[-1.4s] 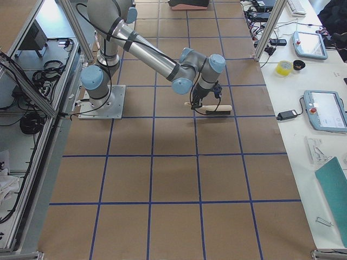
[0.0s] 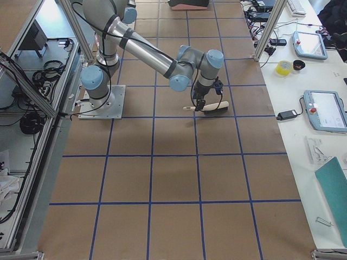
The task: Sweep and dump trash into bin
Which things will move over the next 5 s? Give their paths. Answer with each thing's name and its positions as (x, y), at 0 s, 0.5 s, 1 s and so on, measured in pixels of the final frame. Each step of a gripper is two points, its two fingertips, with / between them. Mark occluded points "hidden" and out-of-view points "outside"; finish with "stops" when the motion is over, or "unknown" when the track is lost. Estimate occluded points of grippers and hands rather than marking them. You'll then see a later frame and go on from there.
beige dustpan: hidden hidden hidden hidden hidden hidden (215, 25) (215, 28) (214, 30) (212, 32) (210, 34)
robot's left gripper: outside outside outside outside outside (214, 3)/(218, 3) (213, 15)/(217, 14) (210, 18)/(214, 18) stops
robot's right gripper: (195, 100)/(196, 111) (196, 82)/(198, 94) (196, 52)/(198, 65) (194, 31)/(193, 42) (190, 31)/(189, 42) stops

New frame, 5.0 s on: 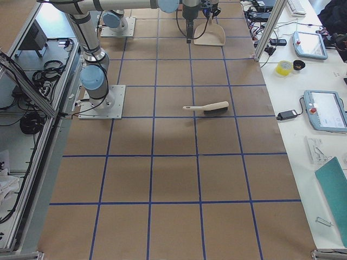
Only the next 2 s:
robot's left gripper: (208, 19)/(213, 19) (208, 16)/(214, 16) (208, 0)/(215, 3) outside/(210, 2) outside

